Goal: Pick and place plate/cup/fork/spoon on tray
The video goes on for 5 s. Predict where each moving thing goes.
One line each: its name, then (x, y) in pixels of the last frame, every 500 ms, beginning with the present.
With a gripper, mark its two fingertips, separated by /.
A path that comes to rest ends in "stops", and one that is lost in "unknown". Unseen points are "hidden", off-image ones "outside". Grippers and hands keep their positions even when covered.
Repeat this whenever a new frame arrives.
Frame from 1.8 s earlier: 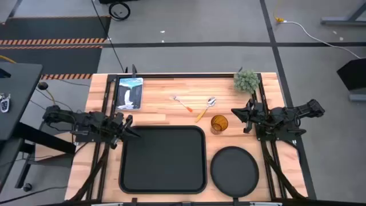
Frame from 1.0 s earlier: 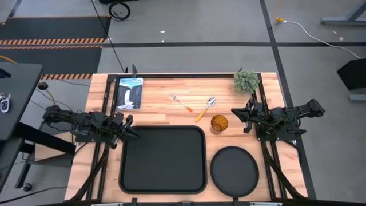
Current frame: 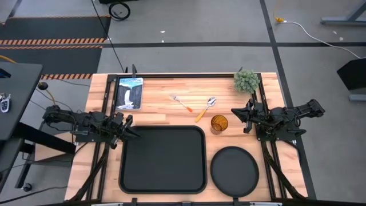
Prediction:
left gripper: (141, 137)/(140, 138) (141, 137)/(140, 138) (140, 134)/(140, 136) (142, 122)/(142, 123) (155, 109)/(155, 111) (181, 115)/(181, 117) (204, 123)/(202, 127) (211, 123)/(207, 130) (214, 124)/(209, 130) (217, 124)/(212, 130) (213, 127)/(208, 132)

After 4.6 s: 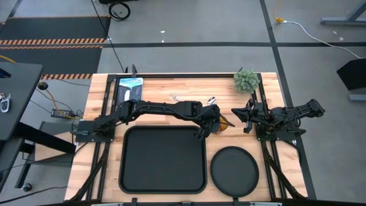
amber cup: (218, 125) (213, 128) (207, 131) (202, 134) hidden hidden hidden hidden hidden (197, 134) (197, 134)
left gripper: (218, 124)/(212, 130) (212, 127)/(207, 132) (206, 130)/(201, 134) (200, 133)/(196, 137) (198, 135)/(194, 138) (197, 135)/(192, 140) (198, 137)/(191, 143) (200, 141)/(193, 147) (201, 146)/(195, 152) (206, 153)/(200, 159) (216, 164)/(209, 172)

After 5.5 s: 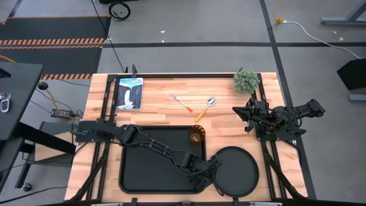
round black plate: (234, 172) (234, 172) (231, 163) (233, 157) (211, 150) (182, 142) (172, 155) (169, 163) (175, 163) stops
left gripper: (219, 167)/(212, 175) (217, 169)/(213, 174) (215, 168)/(212, 171) (215, 164)/(213, 167) (197, 162)/(194, 164) (174, 161)/(172, 162) (170, 172)/(167, 173) (168, 178)/(166, 180) (172, 177)/(167, 180) (175, 168)/(168, 172) (181, 162)/(176, 165)

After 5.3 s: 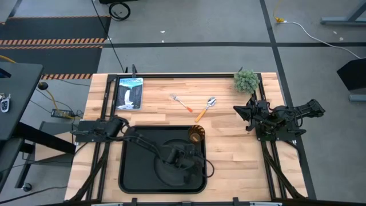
left gripper: (186, 160)/(184, 164) (187, 161)/(184, 164) (197, 149)/(194, 152) (197, 122)/(193, 125) (189, 103)/(185, 105) (186, 98)/(180, 102) (185, 99)/(180, 104) (185, 100)/(180, 106) (188, 105)/(184, 109) (187, 104)/(183, 107) (185, 106)/(182, 108)

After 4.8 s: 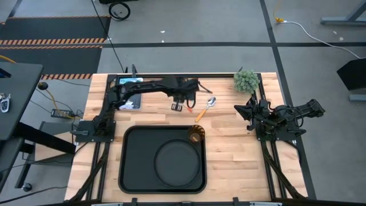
fork with orange handle: (181, 103) hidden (181, 103) (181, 103) (181, 103) (181, 103) (181, 103) (181, 103) (181, 103) (182, 104) (176, 117)
left gripper: (185, 102)/(182, 105) (184, 110)/(181, 113) (177, 110)/(176, 113) (173, 112)/(173, 114) (167, 115)/(166, 117) (161, 117)/(160, 118) (160, 118)/(160, 119) stops
right gripper: (234, 105)/(234, 107) (236, 104)/(236, 105) (229, 101)/(229, 102) (217, 101)/(217, 102) (199, 99)/(199, 101) (187, 104)/(188, 107) (186, 105)/(187, 108) (187, 106)/(187, 109) (188, 107)/(187, 109) (189, 108)/(188, 110) (185, 118)/(184, 121)

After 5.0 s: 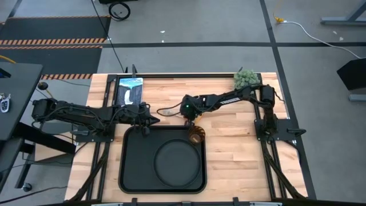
fork with orange handle: (176, 117) (175, 115) (175, 116) (176, 116) (176, 116) (175, 116) (172, 115) (161, 122) (149, 150) (146, 169) (147, 169)
left gripper: (160, 120)/(160, 121) (162, 118)/(162, 121) (166, 115)/(166, 120) (170, 112)/(168, 119) (171, 112)/(169, 118) (170, 113)/(168, 115) (166, 112)/(165, 114) (157, 118)/(156, 120) (149, 144)/(147, 145) (147, 163)/(144, 164) (149, 164)/(145, 164)
right gripper: (185, 118)/(184, 121) (186, 115)/(186, 119) (192, 113)/(192, 116) (199, 114)/(199, 117) (202, 119)/(202, 121) (202, 120)/(202, 122) (202, 121)/(203, 123) (202, 122)/(203, 124) (201, 122)/(202, 124) stops

